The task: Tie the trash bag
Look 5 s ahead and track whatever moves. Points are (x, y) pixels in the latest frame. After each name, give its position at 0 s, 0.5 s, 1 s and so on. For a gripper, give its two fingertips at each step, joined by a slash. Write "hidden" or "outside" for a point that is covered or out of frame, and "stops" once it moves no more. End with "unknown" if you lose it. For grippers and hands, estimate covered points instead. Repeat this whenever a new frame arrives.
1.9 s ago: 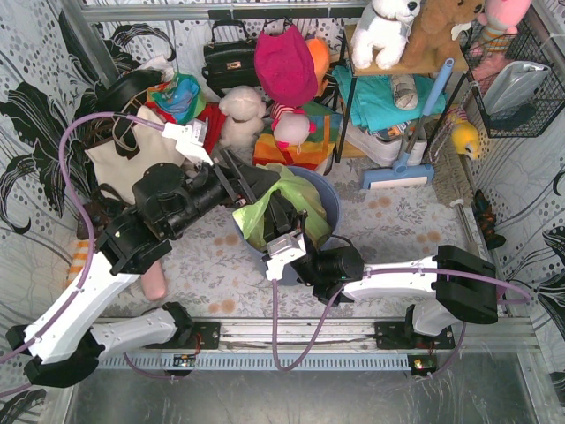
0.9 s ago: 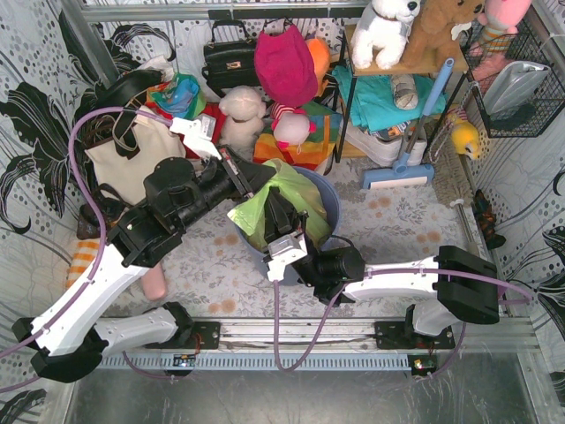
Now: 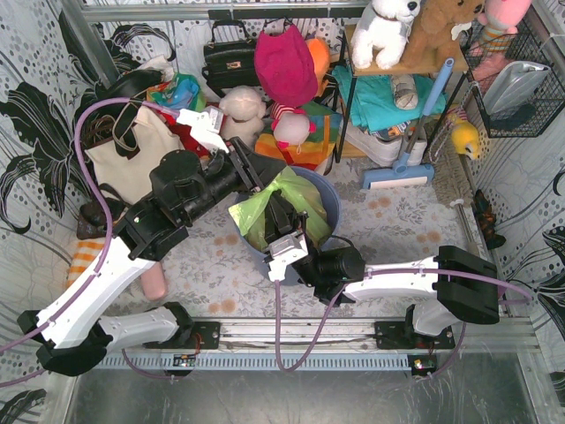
robot's left gripper: (276, 161)/(285, 161) (280, 162)/(280, 162) (272, 151)/(272, 151) (273, 152)/(273, 152) (281, 156)/(281, 156) (280, 155)/(280, 155) (278, 152)/(278, 152) (283, 143)/(283, 143) stops
robot's right gripper: (263, 183)/(263, 183) (264, 183)/(264, 183) (293, 190)/(298, 187) (269, 232)/(285, 205) (239, 222)/(254, 195) (251, 197)/(251, 197) (311, 181)/(311, 181) (306, 202)/(306, 202) (279, 210)/(304, 184) (268, 195)/(287, 177) (279, 184)/(279, 184)

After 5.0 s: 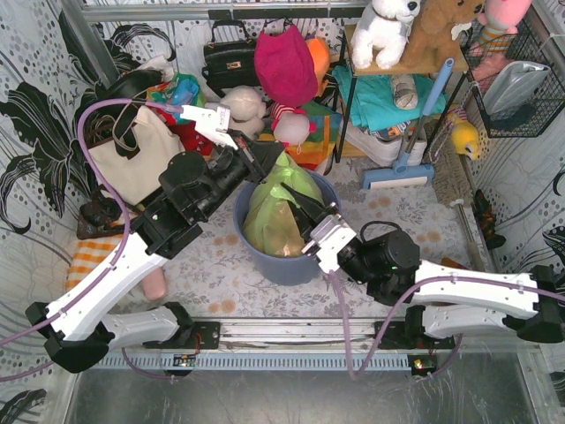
robot's left gripper: (281, 142)/(281, 142) (286, 141)/(286, 141) (283, 146)/(283, 146) (279, 147)/(279, 147) (285, 150)/(285, 150) (295, 154)/(295, 154) (299, 163)/(299, 163) (304, 173)/(304, 173) (308, 180)/(308, 180) (307, 184)/(307, 184) (290, 154)/(303, 172)
robot's right gripper: (280, 185)/(280, 185) (286, 215)/(286, 215) (284, 247)/(284, 247) (286, 268)/(286, 268) (291, 266)/(297, 246) (290, 256)/(292, 227) (270, 249)/(270, 232) (266, 243)/(266, 243) (287, 200)/(287, 200) (300, 188)/(300, 188) (293, 212)/(293, 212)

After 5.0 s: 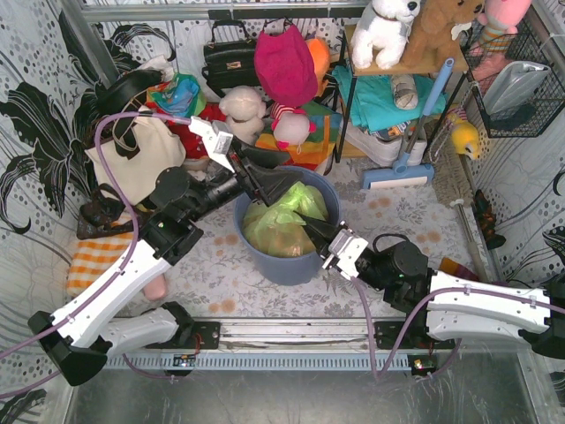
green plastic trash bag: (285, 218) (285, 216) (285, 216) (285, 214) (285, 212) (285, 206) (285, 207) (285, 210) stops
robot's left gripper: (289, 153)/(302, 171) (263, 157)/(283, 166) (291, 173)/(301, 185) (296, 167)/(307, 184) (303, 167)/(308, 173) (303, 145)/(303, 145) (304, 154)/(304, 154) (292, 151)/(292, 151) (305, 156)/(308, 158) (308, 163)/(308, 163) (311, 164)/(311, 164)
robot's right gripper: (292, 213)/(292, 213) (285, 219)/(285, 219) (282, 220)/(282, 220) (281, 222)/(281, 222) (278, 223)/(278, 223) (281, 191)/(281, 191) (281, 244)/(281, 244) (283, 253)/(283, 253) (291, 248)/(301, 215) (294, 245)/(295, 218) (275, 242)/(275, 224)

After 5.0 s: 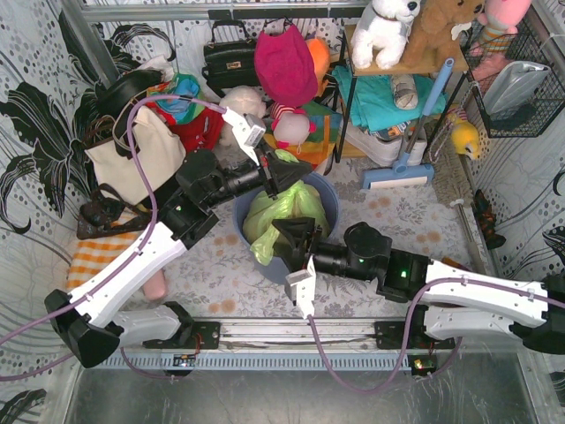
robot's left gripper: (311, 164)/(311, 165) (313, 165)/(313, 166) (311, 162)/(311, 163) (309, 161)/(309, 161) (309, 160)/(309, 160) (294, 146)/(294, 146) (280, 150)/(280, 150) (265, 150)/(265, 150) (259, 157)/(259, 157) stops
robot's right gripper: (272, 244)/(271, 225) (276, 241)/(276, 214) (287, 225)/(299, 224) (272, 228)/(282, 232) (268, 232)/(268, 232) (290, 230)/(290, 230) (334, 210)/(334, 210) (351, 157)/(351, 157) (393, 168)/(393, 168) (375, 165)/(378, 165) (322, 169)/(357, 160)

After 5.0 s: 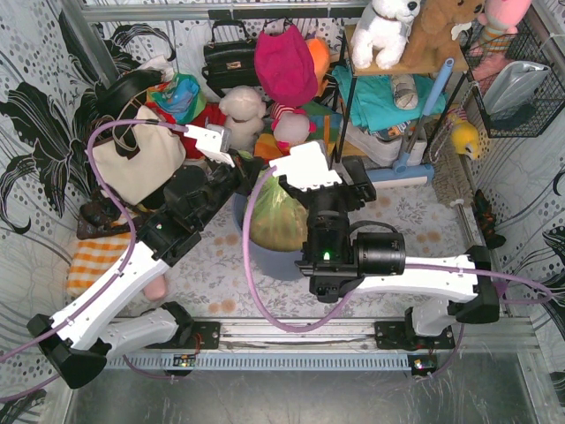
robot's left gripper: (262, 158)/(262, 158) (269, 157)/(269, 157) (269, 154)/(269, 154) (272, 155)/(272, 155) (276, 158)/(276, 158) (276, 157)/(276, 157) (269, 145)/(269, 145) (254, 162)/(254, 162) (253, 153)/(253, 153) (246, 151)/(246, 151) (245, 162)/(267, 165)
robot's right gripper: (322, 167)/(357, 158) (312, 116)/(353, 111) (292, 59)/(335, 43) (311, 166)/(342, 139) (311, 212)/(329, 190) (325, 204)/(325, 204) (338, 165)/(338, 165) (351, 197)/(351, 197) (356, 194)/(356, 194) (358, 189)/(358, 189) (360, 208)/(369, 205)

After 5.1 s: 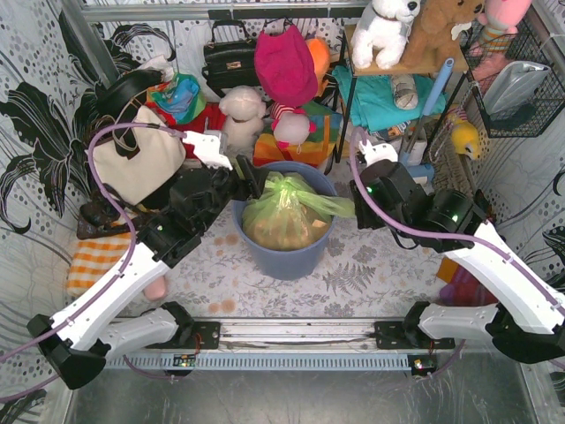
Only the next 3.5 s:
robot's left gripper: (242, 165)/(267, 167) (190, 161)/(225, 153) (156, 199)/(183, 179) (169, 222)/(196, 209) (175, 206)/(204, 200) (178, 202)/(207, 197) stops
robot's right gripper: (358, 210)/(372, 205) (368, 186)/(405, 183) (409, 205)/(441, 213) (405, 212)/(434, 218) (391, 207)/(421, 209) stops

